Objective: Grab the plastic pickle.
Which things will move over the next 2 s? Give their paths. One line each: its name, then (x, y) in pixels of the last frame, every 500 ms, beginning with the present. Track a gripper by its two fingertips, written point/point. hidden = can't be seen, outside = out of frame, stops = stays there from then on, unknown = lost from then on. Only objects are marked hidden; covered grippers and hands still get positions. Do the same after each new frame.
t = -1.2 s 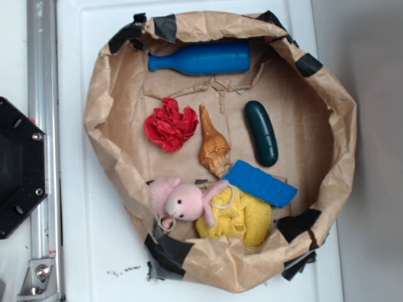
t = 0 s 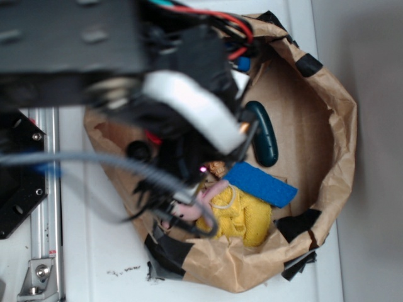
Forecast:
blue rectangular sponge: (260, 184) (260, 184) (273, 192) (278, 196) (277, 195)
orange spiral seashell: (214, 143) (214, 143) (208, 137) (203, 134) (195, 133)
black robot gripper: (178, 162)/(203, 103) (223, 151)/(238, 96) (246, 149)/(257, 102) (246, 142)/(255, 105) (227, 137)/(234, 106)

